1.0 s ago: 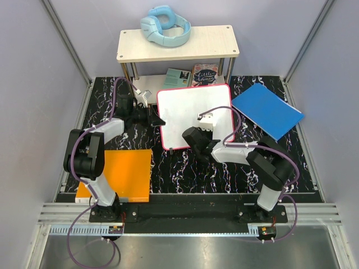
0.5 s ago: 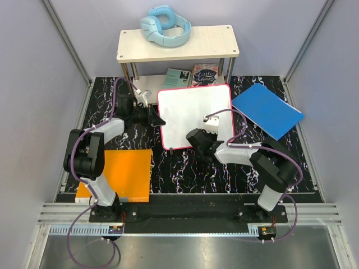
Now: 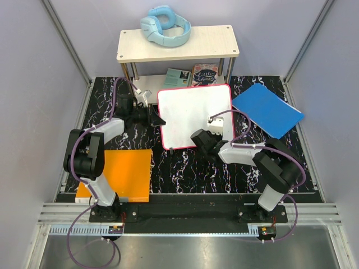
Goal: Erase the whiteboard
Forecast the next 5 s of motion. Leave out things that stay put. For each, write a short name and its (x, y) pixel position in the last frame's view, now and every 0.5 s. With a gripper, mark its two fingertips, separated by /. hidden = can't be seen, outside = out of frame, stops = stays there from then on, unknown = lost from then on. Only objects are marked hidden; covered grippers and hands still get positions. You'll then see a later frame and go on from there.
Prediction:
robot's left gripper: (163, 122)/(164, 122) (163, 122)/(164, 122) (163, 122)/(164, 122) (162, 123)/(163, 123) (163, 123)/(164, 123) (163, 122)/(164, 122) (163, 122)/(164, 122) (155, 120)/(159, 120) (143, 120)/(149, 120) (139, 119)/(151, 118) (146, 114)/(157, 115)
robot's right gripper: (216, 139)/(216, 139) (213, 134)/(213, 134) (207, 130)/(207, 130) (188, 133)/(188, 133) (188, 139)/(188, 139) (186, 161)/(190, 158) (186, 166)/(199, 159) (187, 160)/(205, 153) (196, 154)/(215, 149) (214, 128)/(233, 129) (216, 121)/(232, 123)

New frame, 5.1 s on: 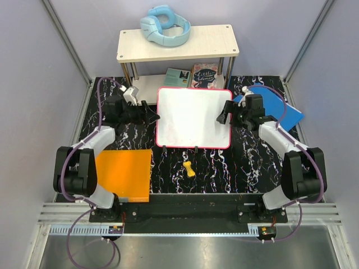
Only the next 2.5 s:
red-framed whiteboard: (194, 118) (193, 118) (191, 118) (184, 118) (182, 119) (180, 119)
robot's left gripper: (149, 115)/(159, 116) (152, 119)/(161, 119) (156, 119)/(160, 119) (151, 118)/(155, 118) (149, 119)/(155, 118) (143, 117)/(155, 117)
robot's right gripper: (218, 120)/(233, 122) (216, 120)/(228, 122) (212, 121)/(223, 122) (204, 123)/(215, 122) (199, 123)/(212, 122) (200, 123)/(214, 123)

